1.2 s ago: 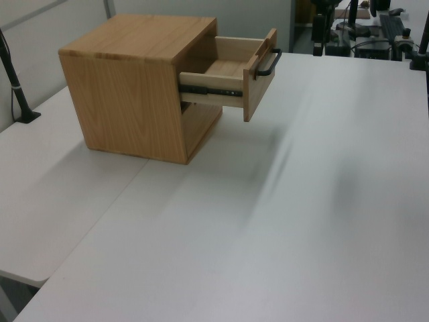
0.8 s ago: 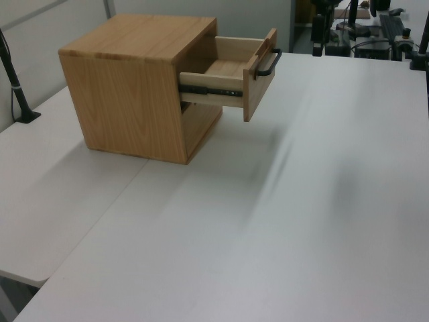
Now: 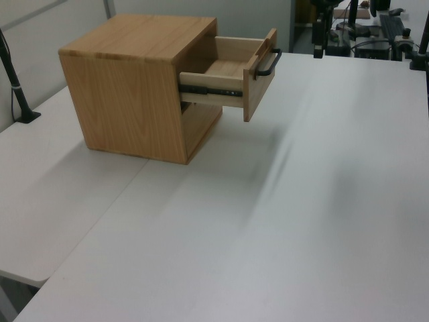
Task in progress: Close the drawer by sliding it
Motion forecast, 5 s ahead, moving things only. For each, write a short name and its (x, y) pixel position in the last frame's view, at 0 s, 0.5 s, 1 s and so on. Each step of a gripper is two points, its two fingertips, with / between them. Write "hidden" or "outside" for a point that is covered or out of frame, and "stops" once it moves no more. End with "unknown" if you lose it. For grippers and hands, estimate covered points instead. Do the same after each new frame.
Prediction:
wooden drawer with black handle: (223, 72) (223, 72) (223, 72) (222, 72) (216, 72) (195, 70) (172, 67) (163, 66) stops
gripper: (322, 49)/(318, 58) (319, 58)/(319, 58) (311, 66)/(311, 66) (289, 82)/(289, 82) (270, 80)/(270, 81) (248, 78)/(248, 78) (214, 75)/(213, 75) (207, 71)/(207, 71) (204, 70)/(204, 70) (206, 76)/(206, 76) (247, 98)/(247, 98)

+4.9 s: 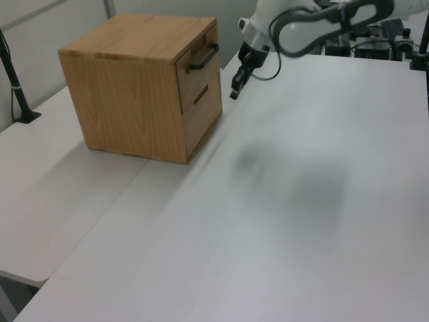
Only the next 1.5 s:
gripper: (234, 99)/(234, 99) (289, 75)/(289, 75) (319, 54)/(318, 54) (323, 47)/(319, 56)

